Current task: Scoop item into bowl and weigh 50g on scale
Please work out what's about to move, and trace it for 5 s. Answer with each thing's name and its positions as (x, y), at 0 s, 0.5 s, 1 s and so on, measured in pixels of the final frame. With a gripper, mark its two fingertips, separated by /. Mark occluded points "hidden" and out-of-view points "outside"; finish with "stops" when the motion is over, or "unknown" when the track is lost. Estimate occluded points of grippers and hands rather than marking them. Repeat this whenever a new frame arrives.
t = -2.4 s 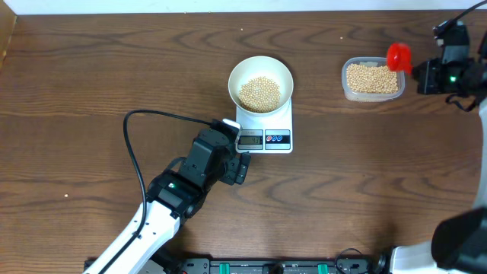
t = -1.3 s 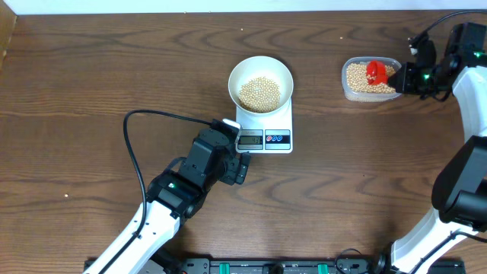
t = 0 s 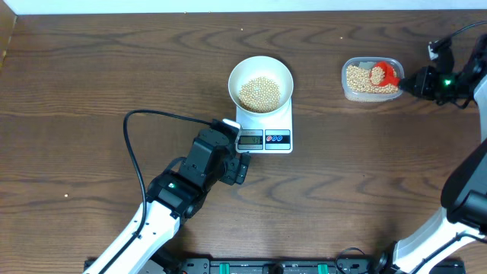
red measuring scoop: (390, 78) (391, 73) (376, 62) (328, 61) (292, 65) (284, 73) (275, 82) (272, 85) (274, 79) stops
robot's right gripper: (402, 83)/(402, 83) (402, 81)/(402, 81) (391, 71)/(391, 71) (342, 60)/(342, 60) (298, 76)/(298, 76) (285, 86)/(285, 86) (286, 89)/(286, 89) (284, 89)/(284, 89) (294, 80)/(294, 80) stops

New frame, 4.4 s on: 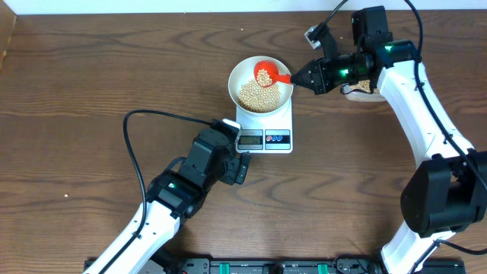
red measuring scoop: (275, 76) (275, 76) (272, 74) (290, 62) (339, 63) (388, 75) hidden hidden (292, 47) (279, 66) (266, 86)
robot's right gripper: (293, 79)/(293, 79) (293, 79)/(293, 79) (292, 79)/(292, 79) (311, 66)/(311, 66) (388, 66)/(388, 66) (390, 84)/(390, 84) (378, 85)/(378, 85) (372, 66)/(372, 66) (293, 60)/(293, 60) (272, 84)/(272, 84) (278, 89)/(278, 89)

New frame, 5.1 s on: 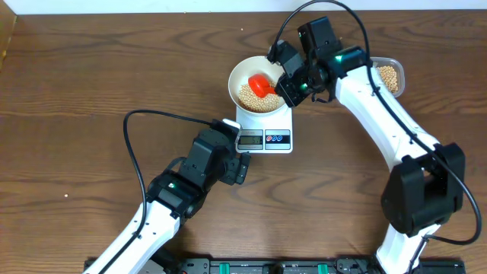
red measuring scoop: (266, 88) (269, 87) (261, 95) (264, 87) (267, 79) (268, 77) (269, 79) (271, 81) (268, 83) (265, 83) (269, 77)
robot's right gripper: (277, 90)/(277, 90) (279, 91)/(279, 91) (271, 100)/(271, 100) (271, 99)/(271, 99) (288, 79)/(288, 79) (285, 79)/(285, 79) (291, 79)/(291, 79) (281, 87)/(281, 87) (281, 86)/(281, 86) (277, 86)/(277, 86) (287, 78)/(287, 78)

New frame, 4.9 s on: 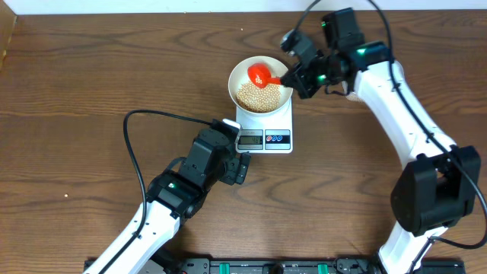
red measuring scoop: (268, 78) (272, 73) (277, 68) (282, 63) (327, 49) (384, 55) (398, 66) hidden hidden hidden (390, 60)
robot's right gripper: (284, 80)/(284, 80) (300, 69)/(300, 69) (302, 68)/(302, 68) (303, 68)/(303, 68) (345, 55)/(345, 55) (414, 68)/(414, 68) (407, 76)/(407, 76) (402, 71)/(402, 71) (390, 70)/(390, 70) (373, 68)/(373, 68) (404, 70)/(404, 70)

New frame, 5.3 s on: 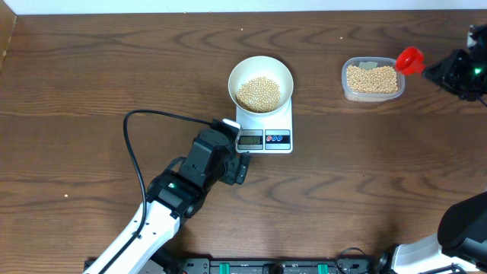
red measuring scoop: (417, 65) (419, 63) (398, 79) (388, 89) stops
robot's right gripper: (427, 71)/(427, 71) (426, 70)/(426, 70) (403, 85)/(403, 85) (393, 91)/(397, 98) (395, 86)/(411, 109) (395, 97)/(414, 119) (423, 90)/(456, 111) (437, 113)/(485, 127) (431, 143)/(485, 158) (408, 134)/(457, 140) (368, 144)/(412, 139)

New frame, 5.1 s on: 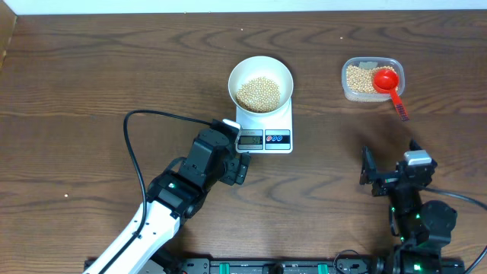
robot's left gripper: (217, 142)/(247, 155) (217, 142)/(247, 155) (217, 142)/(247, 155) (217, 142)/(247, 155) (217, 142)/(247, 155) (184, 122)/(222, 129) (147, 143)/(187, 149) (145, 152)/(185, 157) stops

